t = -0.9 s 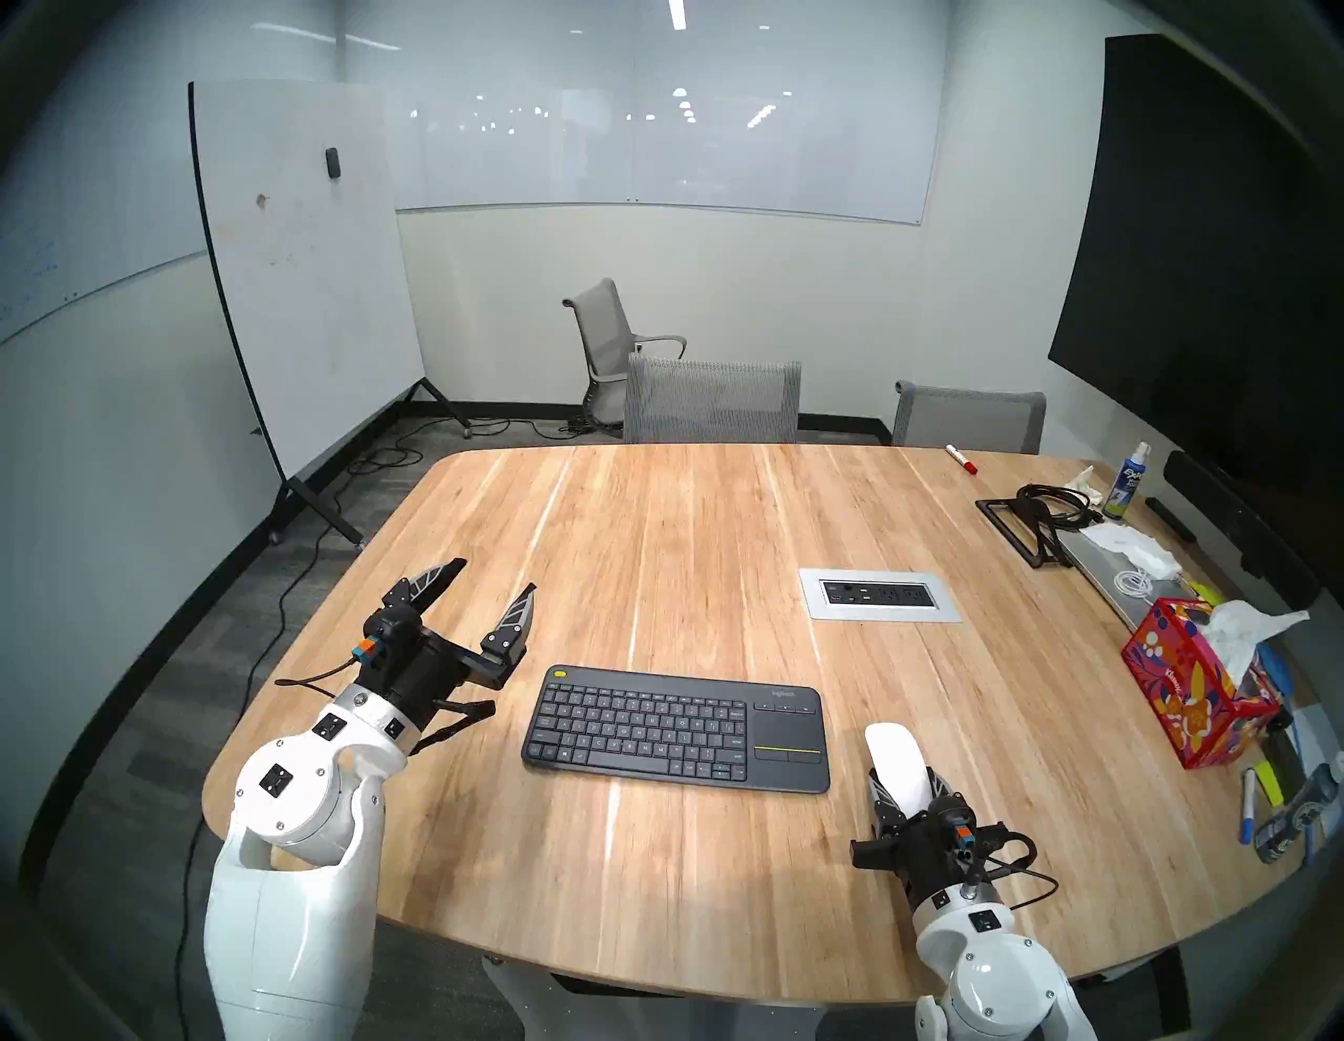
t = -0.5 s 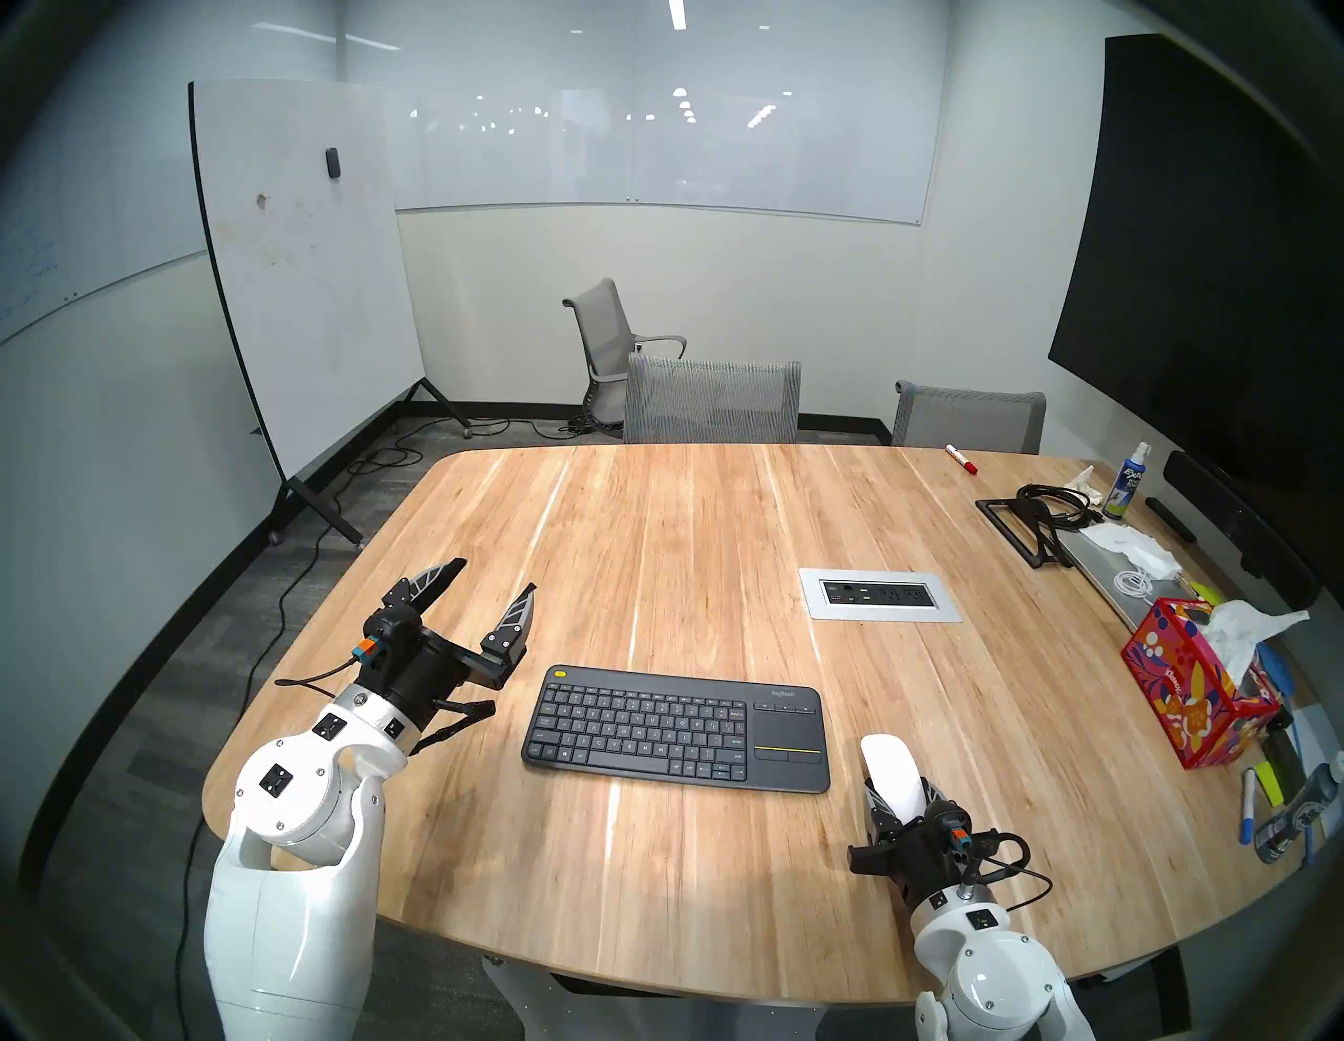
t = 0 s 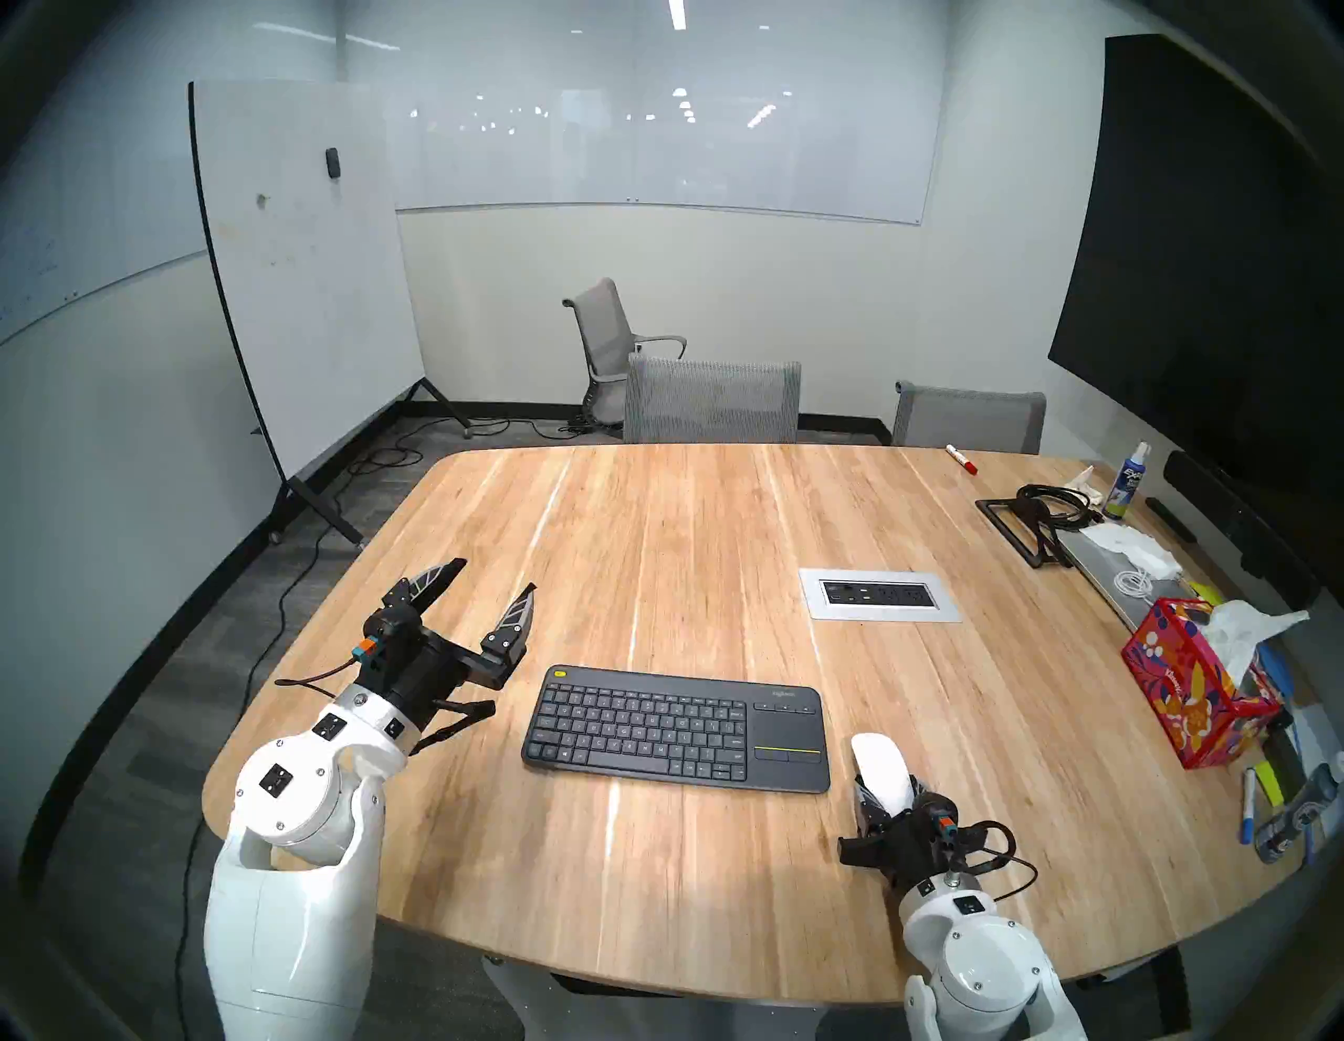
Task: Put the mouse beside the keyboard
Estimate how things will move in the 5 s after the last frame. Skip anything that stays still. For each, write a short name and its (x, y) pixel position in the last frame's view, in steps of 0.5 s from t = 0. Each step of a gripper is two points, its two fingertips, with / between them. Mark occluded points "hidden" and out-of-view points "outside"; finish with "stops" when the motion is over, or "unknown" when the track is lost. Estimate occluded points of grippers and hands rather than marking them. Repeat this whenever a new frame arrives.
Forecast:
robot's right gripper: (895, 777)/(863, 779) (898, 771)/(867, 772) (898, 766)/(863, 768) (911, 761)/(848, 764) (898, 731)/(831, 736) (932, 737)/(864, 740) (927, 753)/(861, 757) (907, 751)/(843, 758) (903, 738)/(839, 744) (884, 705)/(816, 719) (914, 714)/(842, 729)

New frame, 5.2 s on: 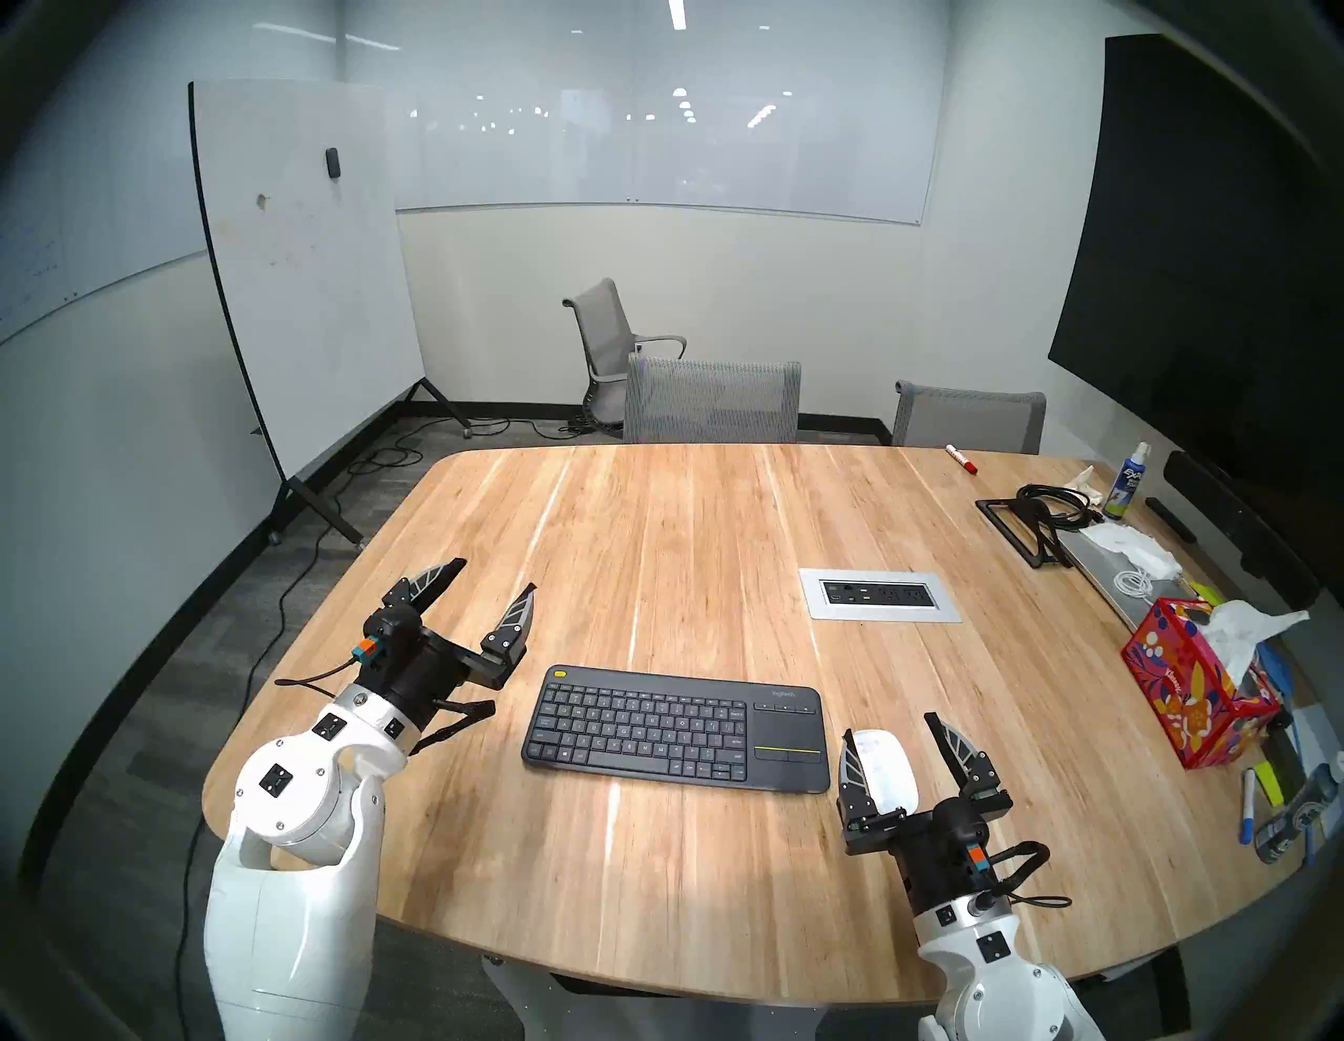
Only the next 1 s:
robot's right gripper: (921, 715)/(847, 730) (911, 703)/(835, 720) (910, 688)/(833, 704)

